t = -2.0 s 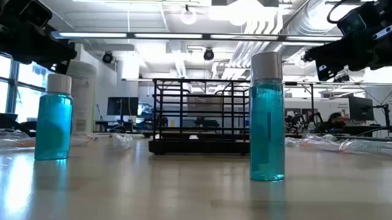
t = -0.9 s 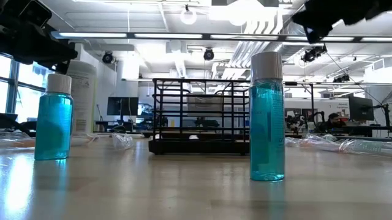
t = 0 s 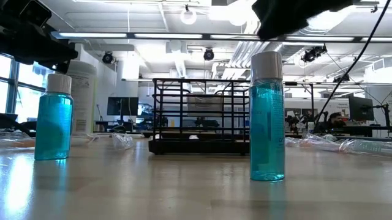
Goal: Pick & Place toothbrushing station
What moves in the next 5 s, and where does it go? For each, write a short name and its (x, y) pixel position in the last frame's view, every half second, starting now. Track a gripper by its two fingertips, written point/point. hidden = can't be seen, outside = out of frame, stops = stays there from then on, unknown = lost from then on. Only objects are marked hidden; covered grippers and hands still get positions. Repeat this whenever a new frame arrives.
blue mouthwash bottle with white cap: (267, 117) (267, 117) (267, 117) (267, 117) (268, 113) (253, 90) (220, 39) (200, 26) (202, 44) (203, 57) (201, 71)
robot's right gripper: (291, 25)/(260, 43) (272, 34)/(242, 54) (273, 40)/(243, 60) (269, 72)/(239, 85) (273, 91)/(256, 97) (246, 66)/(236, 72) outside (200, 22)/(201, 27) (198, 30)/(200, 35) (202, 41)/(205, 45) (194, 75)/(197, 79)

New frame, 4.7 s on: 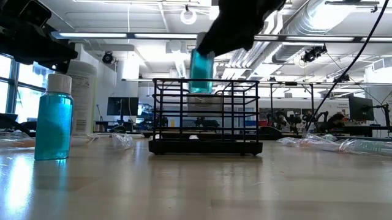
blue mouthwash bottle with white cap: (202, 63) (199, 76) (197, 90) (195, 100) (194, 100) (199, 100) (198, 101) (198, 102) (199, 85) (198, 36) (193, 1)
robot's left gripper: (75, 58)/(74, 57) (75, 58)/(74, 58) (75, 58)/(74, 58) (75, 58)/(74, 58) (75, 58)/(74, 58) (75, 58)/(74, 58) (75, 58)/(74, 58) (75, 58)/(74, 58) (75, 58)/(74, 58) (76, 38)/(75, 38) (92, 5)/outside
robot's right gripper: (198, 57)/(200, 60) (194, 81)/(197, 85) (191, 93)/(194, 97) (192, 100)/(196, 103) (193, 100)/(196, 103) (195, 89)/(198, 93) (194, 93)/(197, 97) (193, 94)/(196, 98) (193, 83)/(196, 87) (203, 21)/(205, 28) outside

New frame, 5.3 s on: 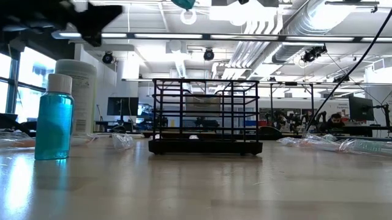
blue mouthwash bottle with white cap: (189, 0) (186, 0) (186, 3) (186, 5) (186, 7) (185, 8) (185, 8) (186, 9) (190, 11) (195, 14) (202, 5)
robot's left gripper: (125, 8)/outside (192, 3)/outside (196, 4)/outside (194, 6)/(194, 3) (181, 31)/(180, 30) (181, 26)/(180, 24) (182, 26)/(181, 24) (181, 28)/(181, 26) (181, 29)/(180, 27) (182, 29)/(180, 25) (170, 48)/(165, 42)
robot's right gripper: outside outside outside outside outside/(213, 3) outside/(212, 6) outside outside/(193, 10) outside/(191, 1) outside/(193, 2) outside

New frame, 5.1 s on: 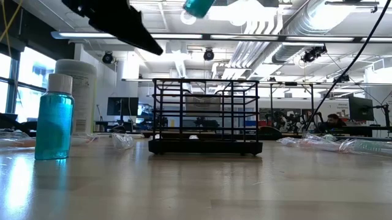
blue mouthwash bottle with white cap: (203, 0) (222, 16) (213, 55) (220, 64) (217, 84) (211, 107) (209, 111) (209, 111) (203, 114) (199, 114) (198, 114)
robot's left gripper: (162, 52)/(158, 49) (130, 49)/(127, 54) (121, 46)/(118, 53) (121, 45)/(118, 53) (120, 46)/(118, 54) (120, 46)/(118, 54) (119, 47)/(116, 54) stops
robot's right gripper: outside (220, 8)/(226, 16) (211, 43)/(218, 49) (218, 53)/(226, 58) (214, 77)/(222, 81) (210, 92)/(217, 96) (211, 98)/(216, 101) (210, 99)/(215, 102) (206, 117)/(211, 119) (203, 114)/(212, 118) (200, 103)/(207, 108)

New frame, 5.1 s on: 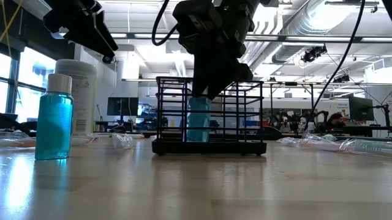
robot's left gripper: (118, 48)/(115, 56) (118, 48)/(115, 56) (118, 48)/(115, 56) (118, 48)/(115, 56) (118, 48)/(115, 56) (117, 49)/(114, 56) (112, 56)/(105, 61) (100, 65)/(92, 64) stops
robot's right gripper: (199, 100)/(207, 105) (197, 94)/(208, 101) (196, 93)/(206, 101) (196, 91)/(207, 101) (198, 89)/(209, 99) (207, 60)/(217, 71) (250, 21)/(257, 31) (305, 34)/(311, 36) (340, 97)/(348, 93) (335, 132)/(345, 130) (331, 149)/(341, 147)

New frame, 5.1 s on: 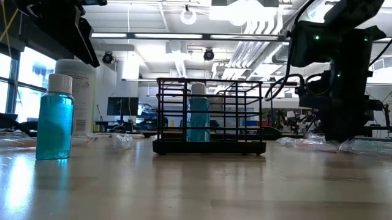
toothbrush in clear plastic wrapper: (341, 142) (329, 111) (289, 58) (253, 28) (242, 40) (235, 60) (230, 73) (230, 77) (231, 82) stops
robot's left gripper: (99, 65)/(92, 63) (99, 65)/(92, 63) (102, 64)/(97, 62) (103, 63)/(98, 61) (106, 61)/(101, 60) stops
robot's right gripper: (332, 152)/(342, 150) (334, 138)/(334, 138) (267, 42)/(267, 42) (244, 3)/(244, 3) (233, 21)/(233, 21) (224, 50)/(224, 50) (224, 53)/(224, 53) (222, 56)/(223, 56) (220, 59)/(223, 64) (219, 43)/(224, 54) (219, 48)/(224, 58)

